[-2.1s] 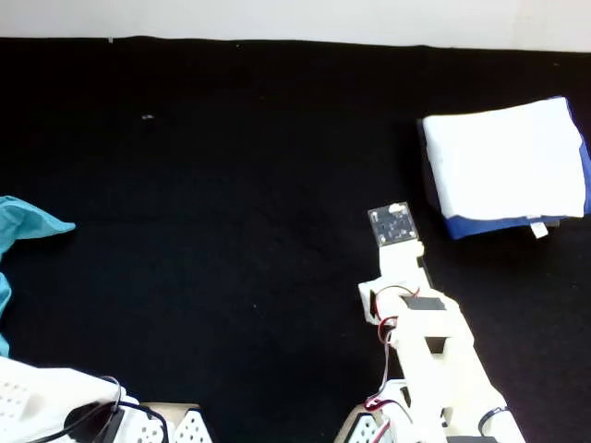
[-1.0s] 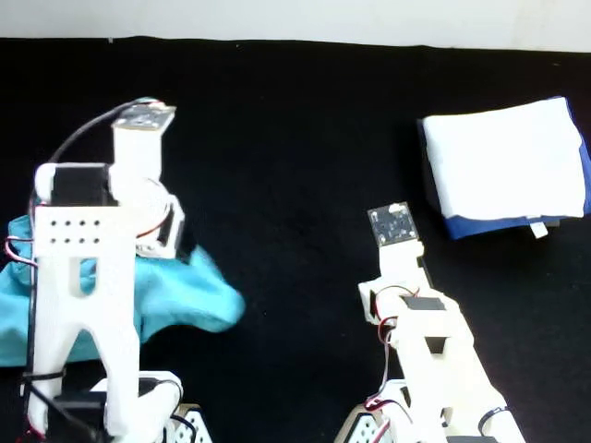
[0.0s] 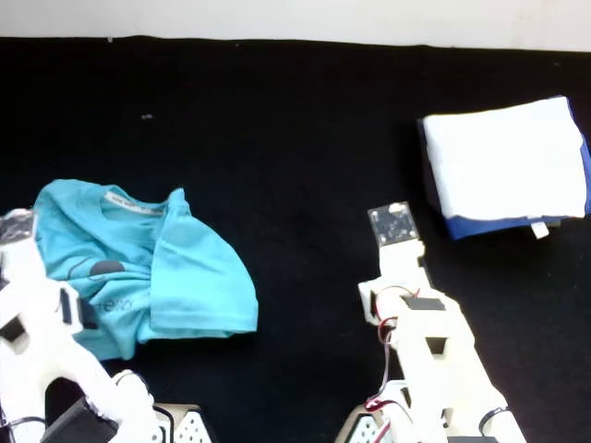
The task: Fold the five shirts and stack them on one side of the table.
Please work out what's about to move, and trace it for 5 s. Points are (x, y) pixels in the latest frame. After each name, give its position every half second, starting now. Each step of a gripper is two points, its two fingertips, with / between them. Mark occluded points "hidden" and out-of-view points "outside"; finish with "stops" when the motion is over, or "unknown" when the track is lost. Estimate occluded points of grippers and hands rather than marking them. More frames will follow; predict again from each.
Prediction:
turquoise T-shirt: (118, 269) (119, 267) (120, 266) (120, 266) (120, 266) (126, 263) (136, 258) (141, 256) stops
left gripper: (61, 332)/(96, 327) (75, 320)/(94, 316) (87, 311)/(92, 308) (87, 311)/(92, 308) (87, 311)/(92, 308) (87, 311)/(92, 307) (87, 310)/(92, 306) (91, 310)/(104, 304) (103, 312)/(133, 302) (111, 317)/(152, 306) (114, 322)/(155, 315)
right gripper: (387, 312)/(393, 310) (387, 312)/(393, 310) (380, 308)/(387, 305) (302, 303)/(314, 292) (214, 307)/(229, 287) (213, 279)/(226, 263) (263, 233)/(271, 225) (291, 208)/(298, 204) (286, 215)/(296, 210) (274, 228)/(286, 222) (263, 223)/(274, 218)

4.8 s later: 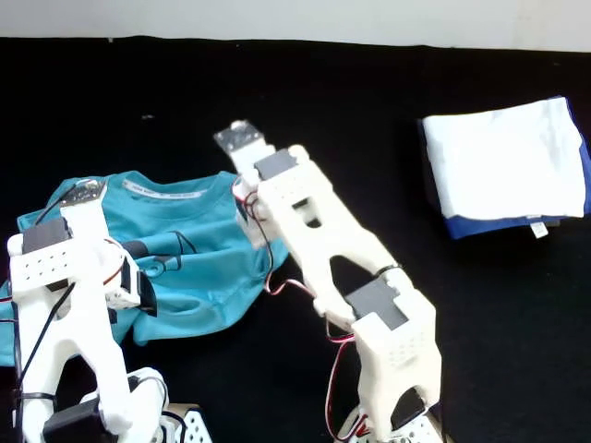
turquoise T-shirt: (140, 260) (144, 258) (150, 257) (153, 257) (152, 257) (158, 252) (183, 235) (189, 233) (194, 228) (197, 220) (197, 218)
left gripper: (114, 322)/(155, 315) (114, 322)/(155, 315) (114, 322)/(155, 315) (114, 322)/(155, 315) (114, 322)/(155, 315) (112, 316)/(154, 309) (107, 291)/(151, 287) (116, 286)/(159, 288) (112, 269)/(149, 267) (128, 271)/(160, 270) (181, 317)/(215, 332)
right gripper: (260, 240)/(271, 234) (269, 197)/(280, 193) (300, 202)/(309, 199) (306, 206)/(322, 201) (300, 228)/(318, 215) (320, 209)/(325, 206) (364, 152)/(370, 150) (366, 155)/(371, 153) (367, 150)/(373, 148) (368, 136)/(373, 135) (368, 132)/(373, 130)

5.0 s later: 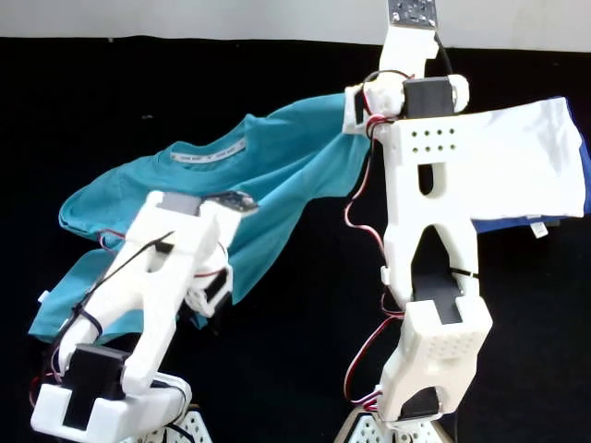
turquoise T-shirt: (197, 218) (197, 220) (197, 220) (197, 220) (197, 220) (197, 216) (238, 192) (248, 203) (248, 223) (253, 230) (254, 231)
left gripper: (181, 317)/(215, 332) (177, 279)/(213, 291) (174, 276)/(211, 287) (187, 289)/(211, 298) (201, 303)/(211, 309) (202, 286)/(208, 290) (190, 217)/(196, 220) (172, 199)/(177, 203) (153, 247)/(159, 250) (150, 259)/(155, 262) (150, 259)/(155, 262)
right gripper: (368, 132)/(373, 130) (366, 137)/(371, 135) (366, 137)/(371, 135) (366, 137)/(371, 135) (366, 137)/(371, 135) (366, 137)/(371, 135) (407, 103)/(413, 102) (409, 121)/(415, 120) (379, 196)/(385, 195) (368, 270)/(382, 267) (364, 294)/(385, 289)

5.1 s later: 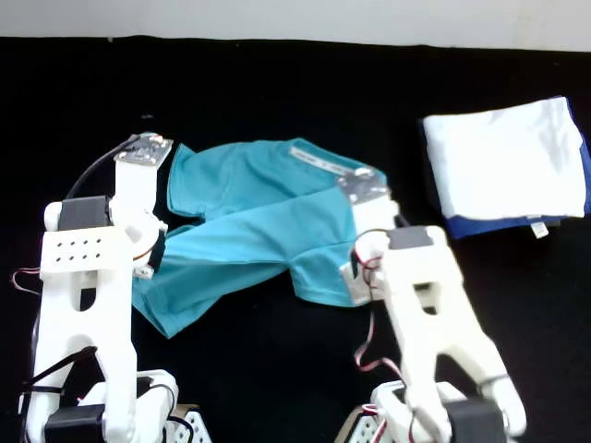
turquoise T-shirt: (254, 231) (254, 231) (250, 225) (256, 212) (284, 201) (307, 199) (307, 234) (307, 269) (279, 214) (266, 199) (268, 221)
left gripper: (150, 259)/(155, 262) (150, 259)/(155, 262) (144, 255)/(150, 258) (128, 231)/(133, 234) (110, 203)/(115, 208) (88, 185)/(94, 190) (55, 205)/(63, 211) (22, 225)/(32, 231) (102, 164)/(108, 167) (99, 124)/(106, 128) (114, 166)/(121, 168)
right gripper: (363, 296)/(386, 291) (356, 283)/(375, 278) (373, 233)/(380, 231) (411, 143)/(421, 141) (473, 91)/(492, 90) (527, 55)/(551, 54) (548, 82)/(570, 80) (570, 109)/(589, 106) (425, 65)/(433, 64) (401, 78)/(409, 77) (388, 122)/(395, 121)

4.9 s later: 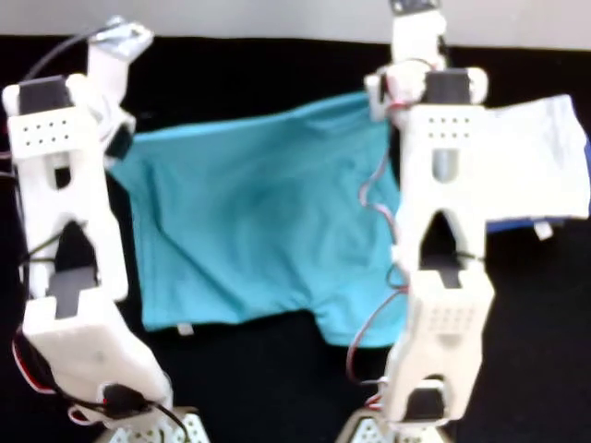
turquoise T-shirt: (268, 218) (268, 236) (270, 244) (273, 250) (276, 256) (273, 252) (267, 245) (262, 238) (252, 235) stops
left gripper: (113, 157)/(119, 160) (120, 200)/(126, 204) (127, 238)/(133, 242) (134, 276)/(140, 279) (141, 313)/(147, 316) (140, 289)/(147, 292) (138, 250)/(144, 252) (135, 211)/(142, 213) (109, 207)/(127, 205) (90, 229)/(115, 227) (101, 261)/(128, 265)
right gripper: (389, 114)/(395, 113) (386, 153)/(393, 152) (391, 197)/(398, 196) (398, 243)/(405, 242) (405, 288)/(411, 287) (398, 269)/(405, 268) (387, 234)/(396, 233) (377, 198)/(386, 197) (358, 173)/(382, 169) (359, 171)/(385, 168) (370, 217)/(394, 212)

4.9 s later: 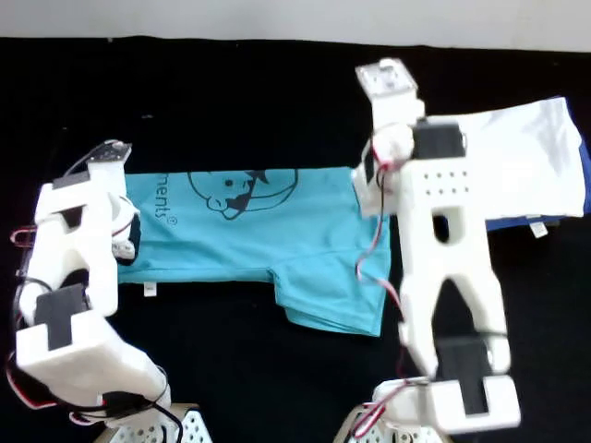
left gripper: (101, 260)/(129, 264) (103, 266)/(124, 269) (106, 272)/(118, 275) (104, 271)/(113, 267) (111, 270)/(123, 263) (134, 283)/(143, 283) stops
right gripper: (372, 210)/(397, 207) (359, 243)/(383, 235) (346, 276)/(369, 264) (350, 291)/(369, 278) (371, 277)/(385, 265) (354, 287)/(369, 273) (332, 322)/(351, 303) (333, 342)/(351, 322) (341, 330)/(351, 320) (345, 281)/(350, 277) (343, 221)/(349, 218)

